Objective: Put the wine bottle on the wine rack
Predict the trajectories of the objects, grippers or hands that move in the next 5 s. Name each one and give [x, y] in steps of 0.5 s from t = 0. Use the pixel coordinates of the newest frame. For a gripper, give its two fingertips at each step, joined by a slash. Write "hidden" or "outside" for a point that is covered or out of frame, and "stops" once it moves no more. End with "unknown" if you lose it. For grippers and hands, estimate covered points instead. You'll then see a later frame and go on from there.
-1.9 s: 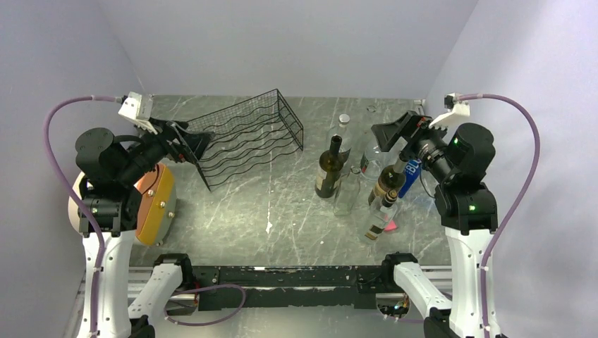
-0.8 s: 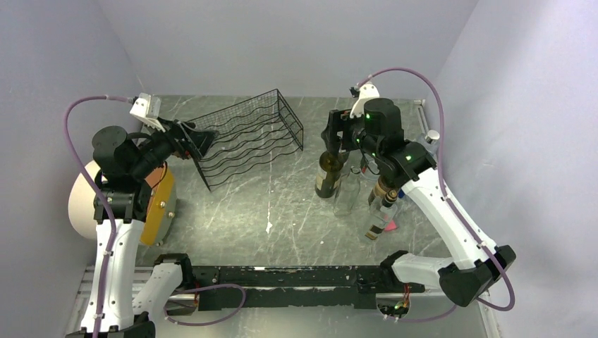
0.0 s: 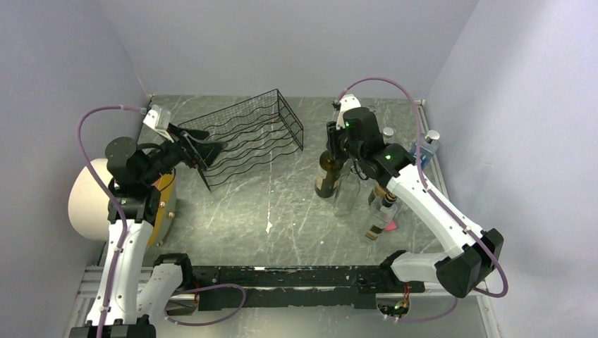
dark green wine bottle: [328, 171] [310, 174] [295, 178] [287, 179] [282, 177] [290, 161] [294, 134] [292, 127] stops
robot's left gripper: [209, 133]/[225, 142] [255, 154]/[268, 168] [263, 168]/[281, 181] [270, 171]/[285, 188] [285, 177]/[292, 197] [291, 164]/[296, 186] [300, 122]/[301, 149] [301, 113]/[296, 137] [304, 114]/[297, 136] [304, 116]/[297, 138] [307, 113]/[300, 139]
robot's right gripper: [329, 145]/[337, 143] [314, 147]/[322, 144] [304, 148]/[311, 145] [300, 147]/[307, 144] [294, 150]/[299, 146] [302, 142]/[318, 127] [319, 127]/[336, 118] [322, 150]/[342, 139] [309, 163]/[324, 154] [311, 165]/[318, 162] [315, 164]/[322, 161]

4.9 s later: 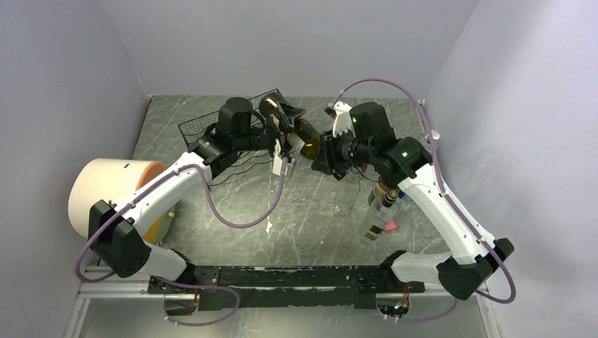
dark green wine bottle: [292, 129] [308, 118] [299, 127] [275, 167] [277, 180] [284, 167] [283, 155] [282, 144] [280, 135] stops
robot's left gripper: [307, 114]/[300, 140] [305, 109]/[304, 141] [254, 122]/[278, 140] [233, 132]/[262, 140] [213, 143]/[242, 143] [186, 151]/[215, 146] [184, 155]/[212, 149] [191, 153]/[218, 149] [200, 144]/[226, 143] [206, 145]/[231, 145] [204, 141]/[230, 141]
robot's right gripper: [314, 165]/[321, 162] [324, 155]/[332, 153] [315, 165]/[322, 162] [293, 198]/[300, 194] [298, 209]/[304, 205] [300, 198]/[308, 194] [299, 188]/[306, 184] [298, 176]/[305, 173] [290, 165]/[297, 162] [291, 160]/[297, 157] [282, 153]/[300, 146]

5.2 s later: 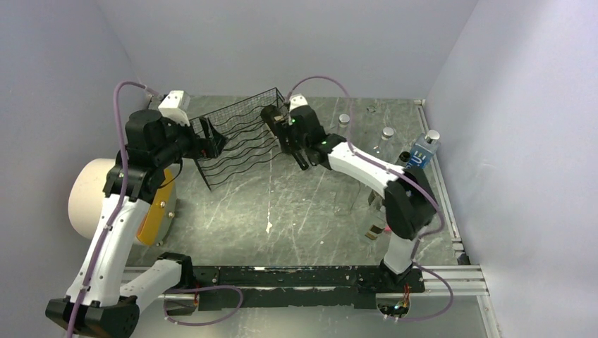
clear unlabelled glass bottle: [347, 192] [347, 192] [347, 192] [347, 192] [346, 193] [344, 194] [326, 191] [303, 184] [295, 181] [295, 178] [298, 170]
robot's left gripper: [200, 137]/[227, 139] [214, 139]/[236, 148] [226, 153]/[242, 162] [229, 153]/[245, 160] [236, 148]/[250, 157] [258, 153]/[271, 166] [272, 164]/[286, 181] [287, 176]/[298, 199] [292, 175]/[300, 198] [294, 176]/[300, 193] [296, 161]/[302, 179]
robot's right gripper: [282, 140]/[302, 133] [326, 131]/[351, 130] [346, 166]/[370, 166] [346, 168]/[360, 167] [348, 168]/[358, 167] [350, 175]/[358, 173] [332, 170]/[340, 167] [315, 167]/[322, 163] [309, 165]/[316, 162] [305, 165]/[318, 159] [314, 154]/[334, 145]

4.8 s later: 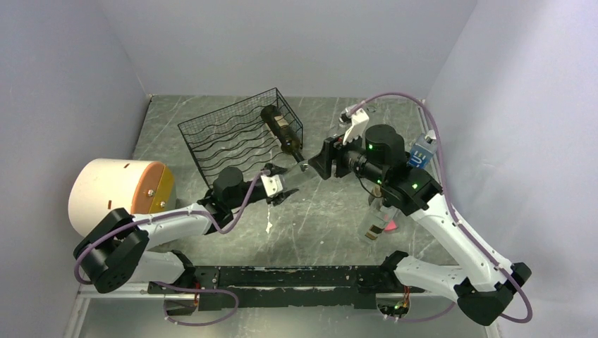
clear unlabelled glass bottle: [297, 175] [298, 164] [305, 151] [307, 154] [308, 155] [315, 152] [296, 164] [282, 168] [274, 166] [267, 159] [260, 150]
robot's left gripper: [293, 171]/[299, 189] [301, 152]/[304, 170] [306, 138]/[305, 155] [316, 147]/[313, 161] [315, 144]/[312, 166] [296, 154]/[303, 184] [242, 138]/[269, 153] [231, 141]/[259, 151] [235, 143]/[263, 157] [243, 147]/[268, 163] [242, 146]/[268, 162]
robot's right gripper: [309, 160]/[326, 152] [316, 155]/[336, 145] [315, 172]/[335, 159] [311, 176]/[329, 163] [314, 173]/[329, 165] [319, 168]/[334, 161] [304, 183]/[318, 177] [285, 188]/[299, 182] [278, 180]/[291, 177] [270, 175]/[283, 171] [260, 161]/[273, 158]

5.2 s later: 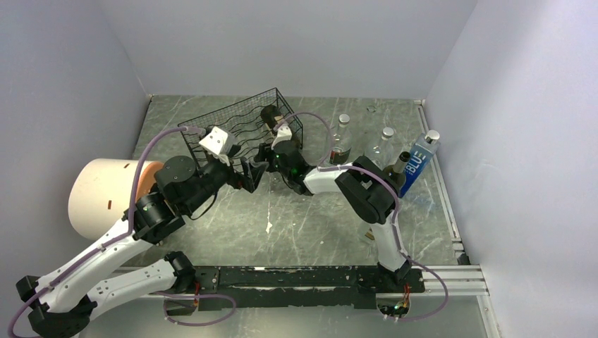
robot's left gripper: [241, 146]/[267, 162] [243, 150]/[269, 165] [242, 152]/[268, 167] [242, 153]/[267, 168] [239, 154]/[264, 169] [242, 156]/[267, 170] [241, 157]/[266, 172] [241, 157]/[267, 172] [234, 153]/[260, 168] [237, 156]/[262, 172] [250, 156]/[274, 172]
robot's right gripper: [256, 158]/[269, 155] [252, 152]/[266, 150] [254, 152]/[268, 150] [252, 153]/[273, 149] [262, 155]/[278, 152] [269, 170]/[277, 168] [266, 168]/[273, 166] [260, 165]/[278, 162] [281, 146]/[302, 144] [348, 145]/[373, 147] [369, 166]/[394, 169]

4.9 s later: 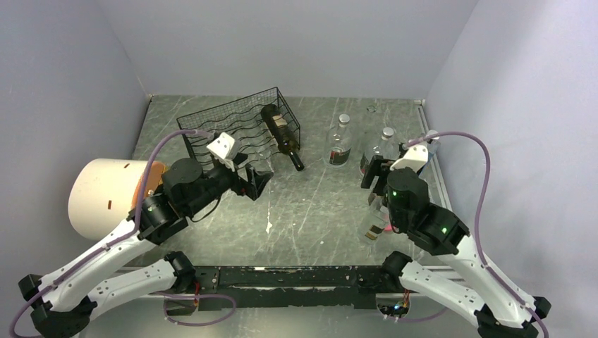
clear bottle with black and gold label: [379, 219] [379, 219] [373, 219] [347, 210] [320, 208] [307, 208] [305, 206] [300, 200] [300, 167] [298, 146] [297, 142]
robot's left gripper: [249, 156]/[272, 172] [258, 156]/[281, 172] [258, 152]/[281, 168] [264, 176]/[284, 193] [289, 187]/[299, 211] [300, 194]/[305, 221] [308, 195]/[310, 216] [304, 194]/[307, 214] [301, 155]/[306, 177] [306, 138]/[306, 158] [312, 145]/[307, 162]
robot's right gripper: [368, 164]/[393, 168] [369, 177]/[392, 178] [373, 179]/[382, 178] [343, 173]/[351, 171] [309, 169]/[315, 166] [299, 170]/[305, 166] [297, 168]/[303, 164] [303, 162]/[317, 155] [323, 160]/[340, 153] [330, 163]/[351, 154] [326, 177]/[345, 169]

